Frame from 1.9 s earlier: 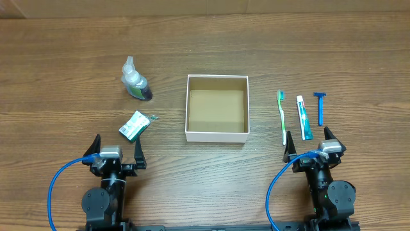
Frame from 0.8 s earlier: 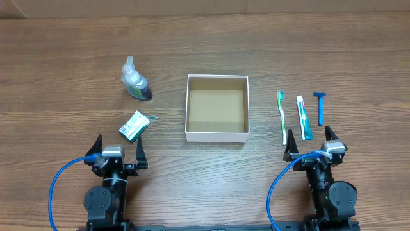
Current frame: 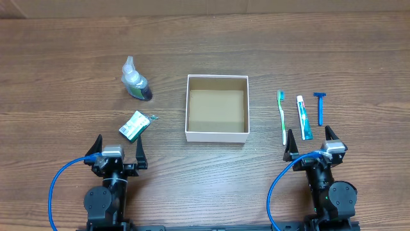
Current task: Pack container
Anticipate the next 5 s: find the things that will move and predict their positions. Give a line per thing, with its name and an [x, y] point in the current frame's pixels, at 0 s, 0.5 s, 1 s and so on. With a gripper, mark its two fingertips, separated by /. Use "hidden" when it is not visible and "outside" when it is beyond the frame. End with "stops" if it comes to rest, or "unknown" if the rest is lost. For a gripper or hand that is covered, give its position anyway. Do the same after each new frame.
robot's left gripper: [102, 136]/[138, 136] [119, 138]/[141, 134] [115, 132]/[143, 135] [103, 123]/[136, 110] [118, 121]/[149, 111] [103, 100]/[137, 93] [100, 61]/[131, 57] [115, 64]/[142, 64] [121, 69]/[140, 70] [122, 70]/[140, 70] [124, 66]/[137, 66]

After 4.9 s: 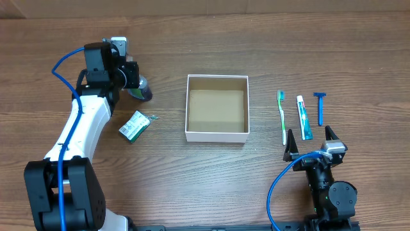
clear pump bottle with green label: [137, 82] [135, 82] [139, 74] [168, 75] [202, 81] [211, 83] [206, 83] [203, 86] stops
robot's left gripper: [124, 66]/[137, 66] [125, 65]/[135, 65] [121, 55]/[130, 55] [151, 46]/[160, 46] [197, 52]/[205, 52] [196, 57]/[204, 57] [202, 55]/[209, 55] [200, 63]/[210, 64] [197, 62]/[214, 64] [163, 91]/[197, 101] [123, 119]/[157, 123]

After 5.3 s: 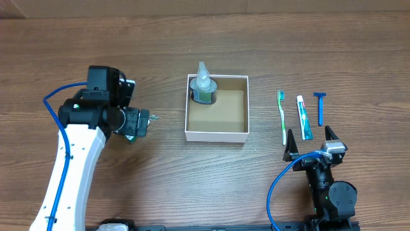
green and white soap packet: [135, 126] [135, 126] [135, 126] [135, 126] [135, 126] [134, 125] [152, 117] [175, 110] [198, 103] [205, 107] [205, 112]
robot's left gripper: [109, 119]/[143, 123] [130, 122]/[156, 132] [122, 118]/[148, 129] [122, 117]/[146, 129] [126, 118]/[146, 129] [130, 121]/[142, 128] [148, 113]/[159, 119] [152, 92]/[165, 93] [193, 99]/[208, 100] [198, 106]/[212, 105] [196, 109]/[211, 108]

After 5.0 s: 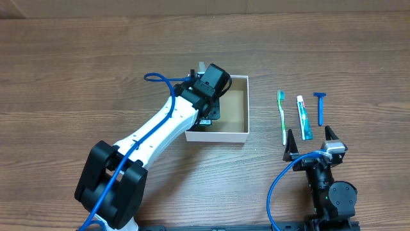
robot's left gripper: [195, 109]/[210, 109] [195, 108]/[218, 109] [169, 87]/[197, 85] [117, 91]/[151, 80] stops
robot's right gripper: [290, 131]/[325, 128] [290, 131]/[325, 128] [290, 131]/[325, 128] [290, 131]/[325, 128] [290, 131]/[325, 128] [290, 131]/[325, 128] [285, 132]/[320, 126] [300, 121]/[339, 119] [285, 115]/[318, 113] [299, 108]/[323, 108] [294, 108]/[312, 108]

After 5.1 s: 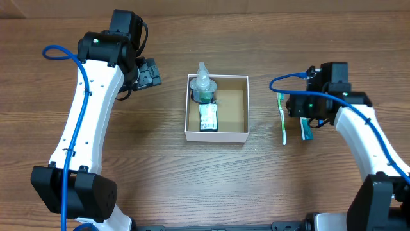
green and white toothbrush: [282, 117] [282, 117] [282, 117] [283, 117] [286, 114] [275, 107] [243, 102] [227, 99] [227, 98] [227, 103] [227, 110]
robot's right gripper: [286, 106]/[303, 106] [268, 114]/[295, 115] [274, 117]/[292, 118] [280, 116]/[287, 116] [285, 119]/[286, 119] [286, 101]/[287, 101] [234, 104]/[235, 104] [224, 103]/[224, 103] [227, 98]/[228, 98] [225, 99]/[228, 99] [216, 101]/[232, 99]

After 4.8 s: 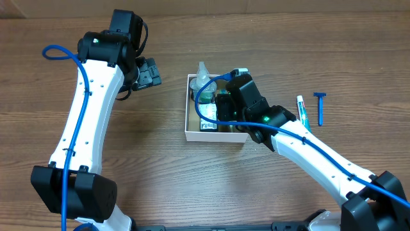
teal and white toothpaste tube: [304, 118] [304, 118] [304, 118] [304, 118] [277, 112] [250, 106] [228, 101] [224, 105] [223, 109] stops
robot's right gripper: [216, 101]/[232, 99] [245, 108]/[261, 108] [294, 101]/[318, 107] [297, 113]/[311, 116] [302, 118]/[303, 118] [267, 93]/[270, 93] [223, 95]/[226, 95] [224, 98]/[234, 97] [227, 102]/[240, 101] [321, 91]/[348, 105] [315, 103]/[340, 116]

